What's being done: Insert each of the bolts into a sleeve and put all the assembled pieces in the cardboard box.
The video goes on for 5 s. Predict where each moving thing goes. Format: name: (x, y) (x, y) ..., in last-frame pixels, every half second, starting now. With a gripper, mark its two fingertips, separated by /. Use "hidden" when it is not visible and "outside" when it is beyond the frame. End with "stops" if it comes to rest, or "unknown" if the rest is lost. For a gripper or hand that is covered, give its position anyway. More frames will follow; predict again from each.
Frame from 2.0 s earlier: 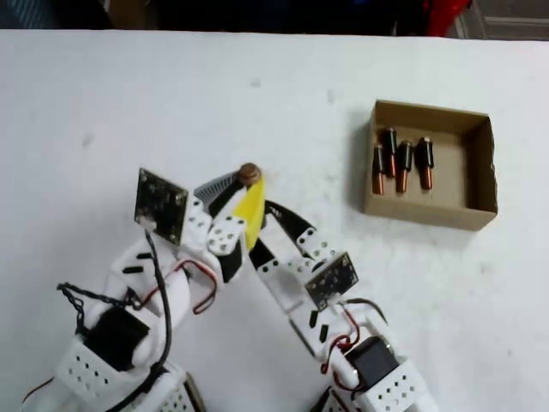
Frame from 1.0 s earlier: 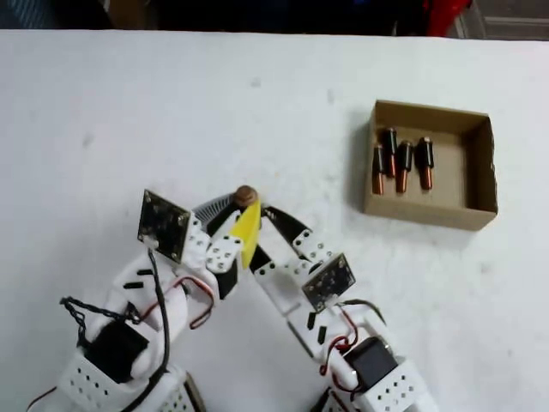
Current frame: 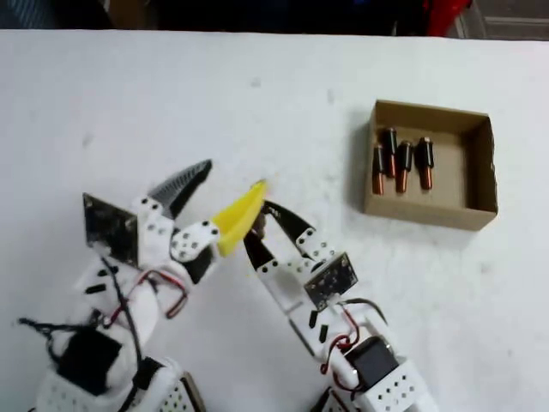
copper bolt: (256, 217) (256, 217) (256, 217) (256, 216) (261, 213) (267, 214) (273, 220) (326, 203) (396, 187) (433, 148) (445, 124)
black sleeve: (256, 219) (256, 219) (256, 219) (256, 219) (261, 216) (267, 217) (272, 222) (326, 207) (396, 189) (431, 149) hidden
left gripper: (210, 161)/(264, 182) (180, 184)/(218, 198) (150, 206)/(172, 213) (120, 228)/(125, 229) (136, 241)/(142, 242) (146, 253)/(153, 254) (153, 265)/(159, 266) (145, 267)/(151, 268) stops
right gripper: (244, 215)/(264, 203) (243, 215)/(264, 203) (243, 215)/(264, 203) (243, 215)/(263, 203) (248, 212)/(269, 200) (254, 213)/(274, 202) (260, 217)/(279, 207) (315, 203)/(337, 197) (383, 184)/(407, 184) (418, 147)/(442, 146) (433, 125)/(456, 125)

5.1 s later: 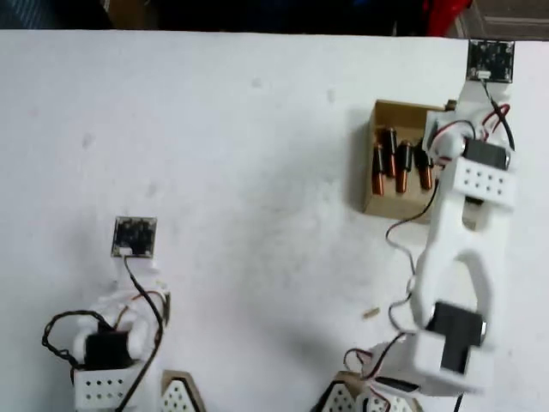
copper bolt: (447, 120) hidden hidden hidden hidden (438, 162) (438, 162) (438, 162) (438, 162) hidden hidden
right gripper: (435, 122)/(458, 122) (436, 138)/(457, 139) (435, 152)/(455, 153) (430, 155)/(449, 154) (426, 156)/(455, 153) (438, 141)/(467, 138) (454, 129)/(483, 128) (468, 119)/(498, 119) (466, 115)/(497, 114) (421, 122)/(451, 112) (392, 150)/(419, 138)

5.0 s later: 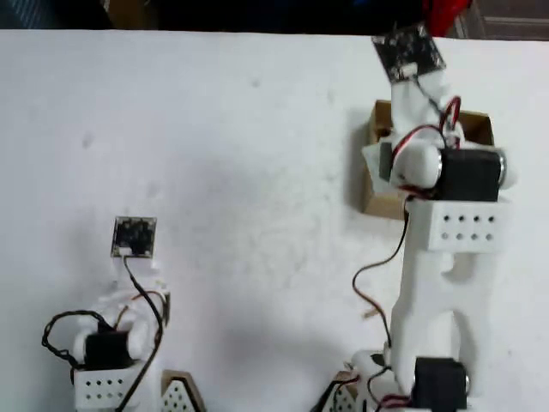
right gripper: (392, 150)/(419, 138) (379, 181)/(406, 167) (373, 206)/(397, 194) (367, 232)/(388, 221) (361, 239)/(369, 237) (363, 240)/(370, 238) (378, 245)/(385, 244) (372, 253)/(378, 252) (368, 259)/(374, 259) (369, 271)/(376, 271) (363, 279)/(370, 278)

